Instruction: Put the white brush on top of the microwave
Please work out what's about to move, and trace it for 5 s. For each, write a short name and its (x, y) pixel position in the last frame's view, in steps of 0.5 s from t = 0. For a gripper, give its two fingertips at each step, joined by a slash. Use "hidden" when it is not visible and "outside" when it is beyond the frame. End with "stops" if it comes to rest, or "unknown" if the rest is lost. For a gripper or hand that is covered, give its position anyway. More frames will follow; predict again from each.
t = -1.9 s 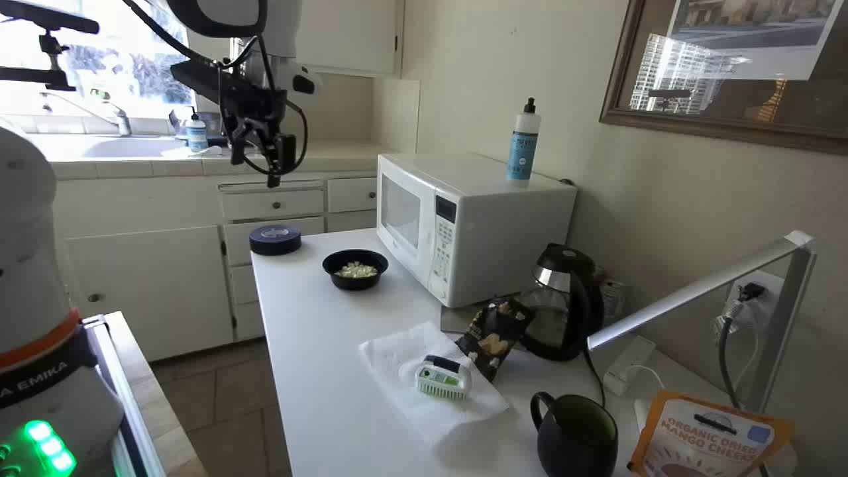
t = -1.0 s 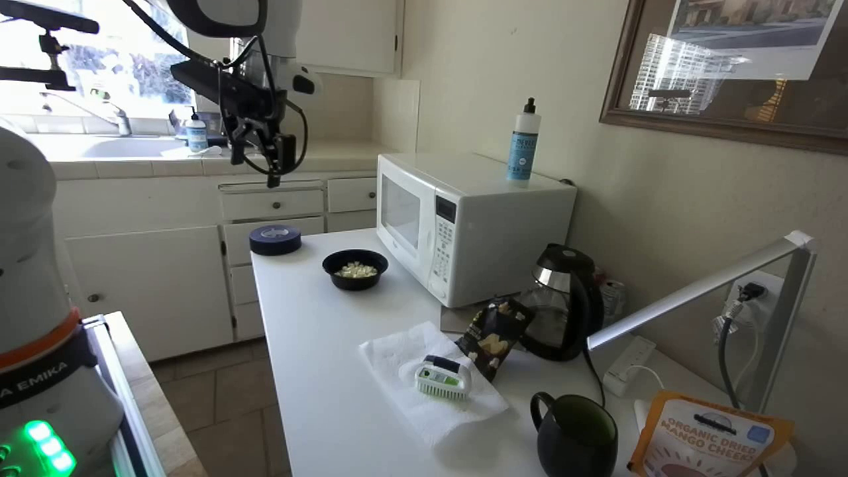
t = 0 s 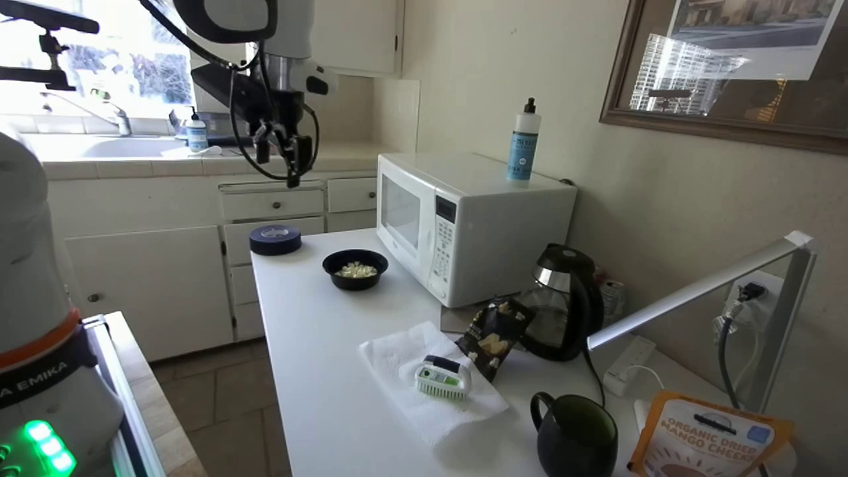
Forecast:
gripper: (294, 187)/(265, 165) (363, 209)/(345, 185) (419, 243)/(409, 217) (438, 296)/(439, 266) (406, 298)/(416, 272) (406, 298)/(416, 272) (405, 312)/(416, 283) (412, 344)/(426, 313) (419, 377)/(430, 344) (426, 391)/(435, 359) (425, 396)/(437, 366)

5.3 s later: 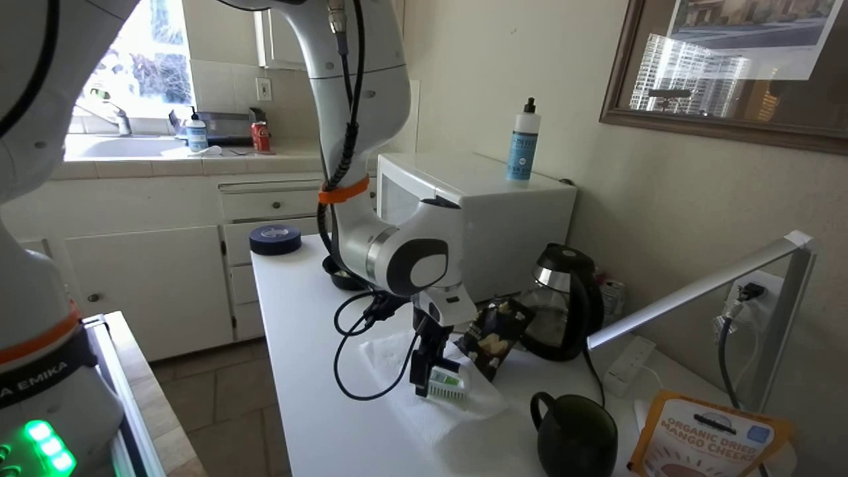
white scrub brush: (443, 379) (446, 375) (443, 361) (439, 320) (435, 243) (431, 195) (424, 185) (426, 160) (444, 149) (457, 156) (463, 166)
gripper: (423, 393)/(437, 364) (429, 385)/(436, 372) (428, 384)/(435, 371) (420, 338)/(424, 325) (428, 260)/(426, 248) (411, 202)/(407, 192) (410, 206)/(406, 196) (413, 177)/(407, 170) (440, 160)/(433, 155) (453, 175)/(447, 171) (460, 179)/(454, 174)

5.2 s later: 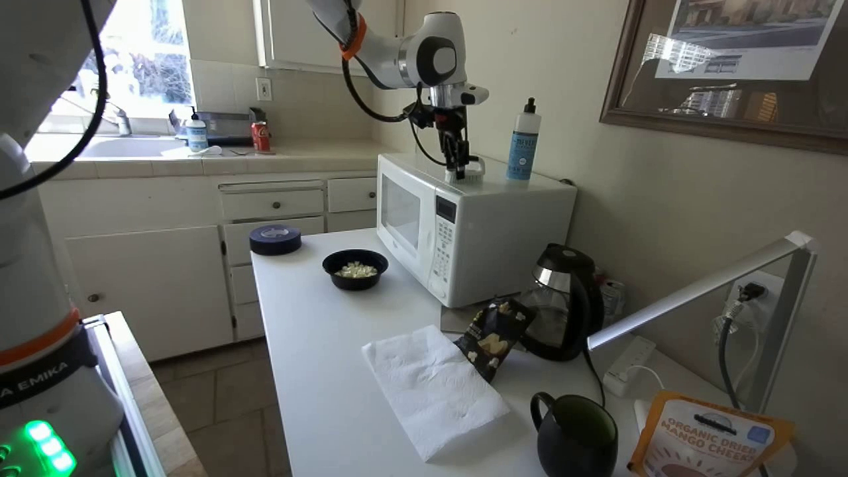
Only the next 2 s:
gripper: (461, 179)/(452, 171) (455, 162)/(442, 154) (432, 154)/(415, 147) (430, 169)/(402, 166) (391, 205)/(354, 197)

